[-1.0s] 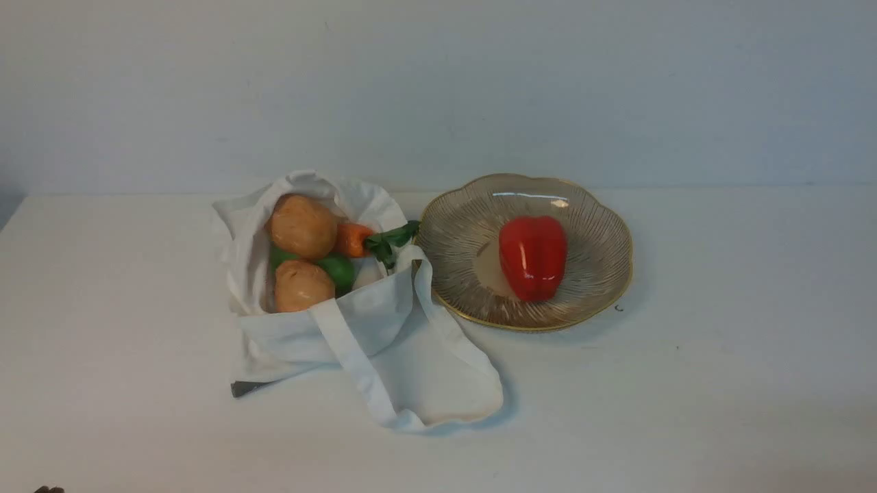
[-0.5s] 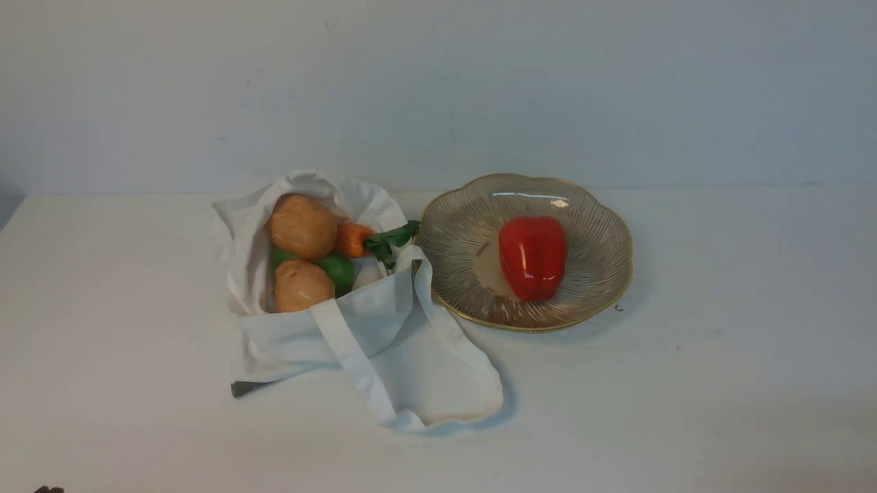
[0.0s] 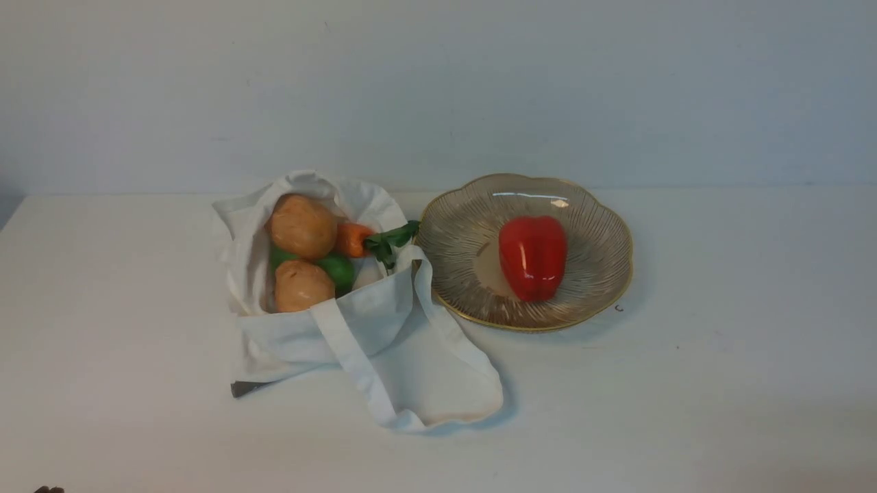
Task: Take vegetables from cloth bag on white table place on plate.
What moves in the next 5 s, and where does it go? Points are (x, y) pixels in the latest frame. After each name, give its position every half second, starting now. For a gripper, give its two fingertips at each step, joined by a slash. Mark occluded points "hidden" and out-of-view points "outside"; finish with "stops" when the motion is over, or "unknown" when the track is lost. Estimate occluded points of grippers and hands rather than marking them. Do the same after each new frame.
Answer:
oblong brown potato: (303, 227) (303, 227) (303, 227) (303, 227) (303, 227) (303, 227) (303, 227) (298, 227) (299, 231) (302, 236) (434, 236)
robot's left gripper: outside outside (116, 492)/(116, 492) (50, 421)/(50, 421) (202, 426)/(203, 426) (279, 259)/(283, 259) (267, 211)/(331, 204) (260, 224)/(324, 208) (268, 236)/(322, 220) (282, 241)/(323, 231) (406, 235)/(454, 237)

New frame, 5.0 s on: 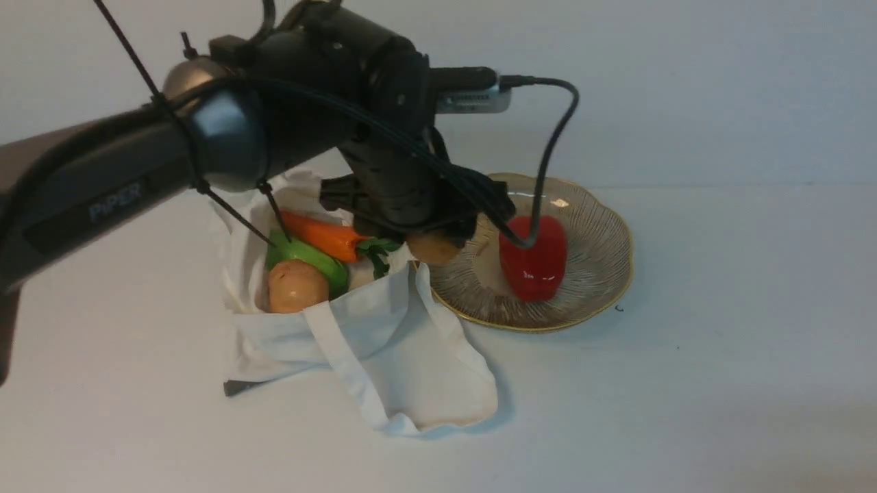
oblong brown potato: (434, 236) (483, 249) (459, 267) (473, 236) (470, 236) (463, 242) stops
robot's left gripper: (406, 235)/(454, 237) (477, 240)/(520, 242) (473, 223)/(542, 226) (405, 139)/(425, 142) (188, 286)/(188, 286) (262, 387)/(262, 387) (254, 445)/(254, 445) (85, 464)/(85, 464) (62, 490)/(62, 490) outside outside

